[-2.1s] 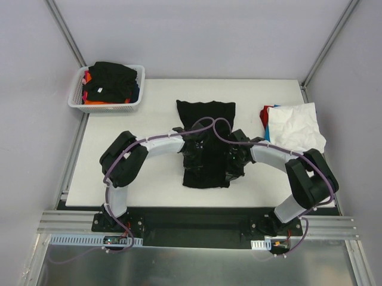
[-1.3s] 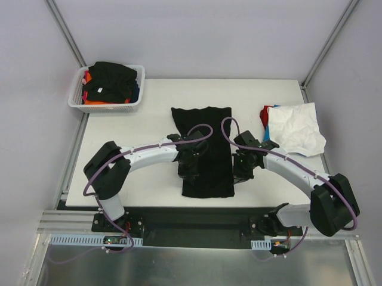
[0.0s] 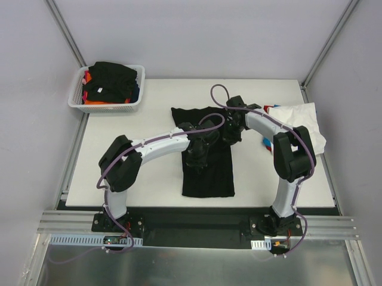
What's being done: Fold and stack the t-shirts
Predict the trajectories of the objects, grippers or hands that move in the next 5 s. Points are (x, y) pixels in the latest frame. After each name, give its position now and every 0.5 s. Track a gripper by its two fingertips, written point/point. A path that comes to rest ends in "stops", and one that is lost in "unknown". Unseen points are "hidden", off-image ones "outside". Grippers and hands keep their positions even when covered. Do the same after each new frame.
robot's left gripper: (199, 172)/(200, 172) (195, 151)/(195, 151) (190, 147)/(191, 147) (178, 153)/(179, 153) (171, 123)/(187, 116) (168, 114)/(181, 106) (172, 112)/(184, 103) (182, 113)/(183, 112) (182, 115)/(183, 114) (185, 118)/(186, 118) (184, 117)/(186, 116)
robot's right gripper: (223, 146)/(223, 146) (230, 153)/(230, 153) (228, 172)/(232, 173) (222, 175)/(241, 178) (233, 149)/(250, 155) (234, 147)/(251, 153) (236, 153)/(253, 159) (236, 153)/(253, 159) (240, 134)/(254, 142) (230, 111)/(240, 121) (232, 114)/(232, 115)

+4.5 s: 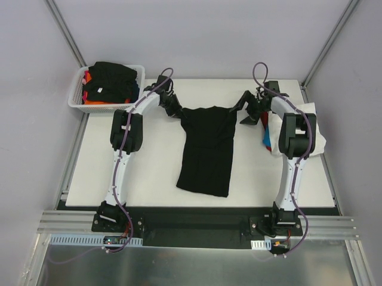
black t-shirt: (207, 151) (207, 151) (207, 151) (207, 151) (207, 151) (207, 154) (207, 156) (207, 158) (207, 162) (207, 169) (207, 176)
robot's left gripper: (185, 118)/(186, 117) (184, 118)/(186, 116) (183, 115)/(187, 112) (178, 113)/(182, 110) (178, 112)/(178, 112) (182, 113)/(183, 113) (185, 115)/(185, 115) (186, 112)/(186, 112) (183, 124)/(184, 124) (182, 138)/(183, 137) (180, 143)/(181, 143)
robot's right gripper: (230, 112)/(240, 123) (232, 113)/(232, 114) (229, 110)/(234, 118) (231, 113)/(234, 118) (233, 119)/(233, 119) (233, 120)/(233, 120) (233, 122)/(233, 122) (233, 122)/(233, 122) (228, 136)/(228, 136) (232, 151)/(232, 151) (234, 169)/(235, 169)

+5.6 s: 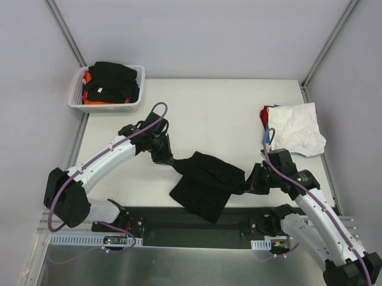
black t-shirt: (207, 185) (207, 188) (206, 191) (205, 193) (205, 193) (206, 192) (206, 191) (199, 160) (196, 150) (195, 147) (195, 147)
robot's left gripper: (174, 163)/(175, 163) (173, 175)/(174, 175) (167, 184)/(170, 183) (161, 181)/(179, 176) (187, 170)/(188, 170) (202, 171)/(202, 171) (198, 178)/(199, 178) (191, 147)/(192, 147) (183, 134)/(183, 133) (171, 151)/(171, 151) (171, 147)/(172, 147)
robot's right gripper: (240, 190)/(240, 190) (237, 200)/(237, 200) (226, 210)/(230, 211) (220, 206)/(233, 207) (222, 197)/(222, 197) (223, 192)/(223, 192) (219, 187)/(219, 187) (221, 156)/(221, 156) (221, 139)/(221, 139) (208, 168)/(208, 168) (207, 175)/(207, 175)

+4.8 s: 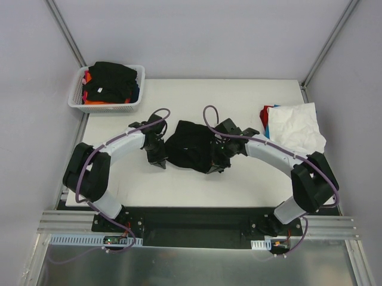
black t-shirt: (195, 147) (195, 147) (195, 147) (195, 147) (195, 147) (195, 147) (195, 147) (196, 148) (198, 152) (196, 155) (194, 154)
robot's left gripper: (165, 167)/(165, 167) (178, 131)/(178, 131) (172, 151)/(173, 151) (161, 172)/(161, 171) (167, 142)/(169, 142) (161, 147)/(163, 146) (156, 138)/(170, 134) (168, 141)/(182, 136) (181, 147)/(194, 143) (170, 152)/(183, 148) (169, 125)/(183, 122)
robot's right gripper: (207, 172)/(207, 172) (207, 175)/(207, 175) (208, 175)/(208, 175) (207, 174)/(207, 174) (206, 170)/(217, 173) (223, 168)/(240, 174) (224, 163)/(240, 171) (214, 148)/(227, 157) (202, 148)/(215, 156) (209, 156)/(224, 163) (219, 157)/(234, 163)

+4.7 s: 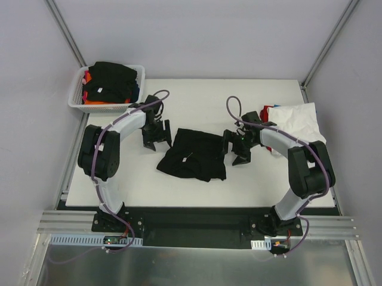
black t-shirt: (195, 155) (193, 153) (190, 151) (187, 149) (186, 150) (185, 150) (183, 150) (180, 149) stops
robot's left gripper: (156, 149)/(171, 146) (195, 133)/(195, 133) (197, 150)/(198, 150) (186, 145)/(187, 145) (184, 146)/(184, 146) (181, 132)/(182, 131) (165, 147)/(165, 147) (162, 129)/(165, 128) (161, 140)/(163, 139) (156, 142)/(158, 141) (156, 144)/(158, 143)
robot's right gripper: (216, 157)/(232, 164) (222, 159)/(234, 164) (227, 165)/(239, 169) (227, 165)/(240, 170) (227, 165)/(240, 170) (225, 159)/(238, 164) (225, 160)/(237, 165) (242, 150)/(247, 153) (284, 133)/(284, 133) (311, 131)/(311, 131) (299, 132)/(299, 132)

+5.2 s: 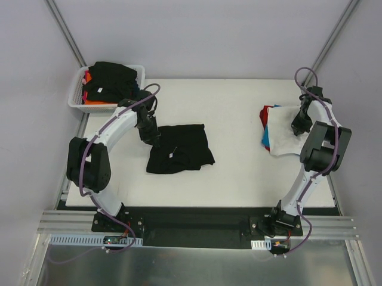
stack of white, blue and red t-shirts: (291, 130) (280, 134) (270, 142) (269, 149) (267, 149) (262, 151) (258, 157) (261, 160) stops
robot's left gripper: (157, 145)/(159, 145) (158, 146)/(160, 146) (160, 144)/(162, 144) (164, 144)/(166, 143) (165, 139)/(168, 139) (165, 142)/(167, 141) (169, 141)/(171, 141) (170, 135)/(174, 134) (145, 146)/(163, 139) (147, 155)/(165, 147) (149, 156)/(167, 148)
robot's right gripper: (296, 135)/(296, 135) (282, 138)/(282, 138) (271, 147)/(271, 147) (276, 137)/(276, 137) (261, 139)/(261, 139) (251, 141)/(251, 141) (247, 156)/(247, 156) (236, 142)/(251, 150) (217, 137)/(230, 143) (204, 141)/(217, 147) (199, 143)/(212, 149)

